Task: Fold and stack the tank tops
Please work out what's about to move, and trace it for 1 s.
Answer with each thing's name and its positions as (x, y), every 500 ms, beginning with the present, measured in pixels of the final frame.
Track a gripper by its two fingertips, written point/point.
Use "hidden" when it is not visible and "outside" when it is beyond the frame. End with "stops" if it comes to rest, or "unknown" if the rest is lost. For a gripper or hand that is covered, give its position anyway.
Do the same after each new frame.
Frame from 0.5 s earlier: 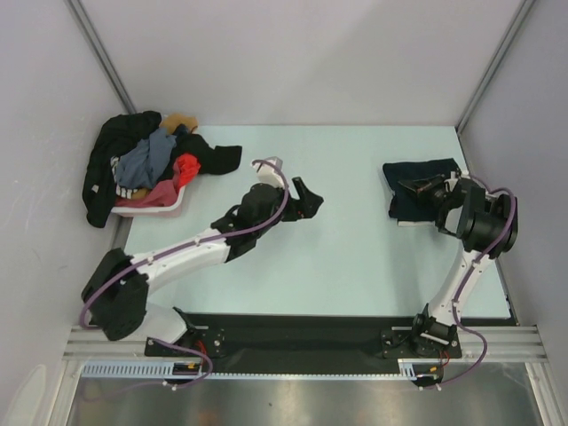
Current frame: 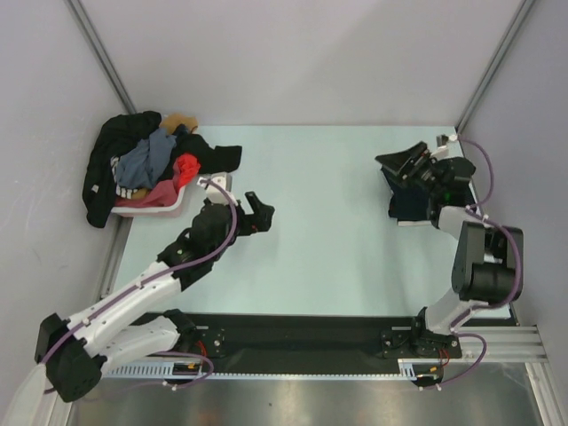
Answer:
robot's left gripper: (244, 210)/(271, 207) (224, 233)/(252, 237) (222, 237)/(250, 242)
robot's right gripper: (377, 158)/(383, 167) (340, 218)/(358, 217) (343, 238)/(362, 238)

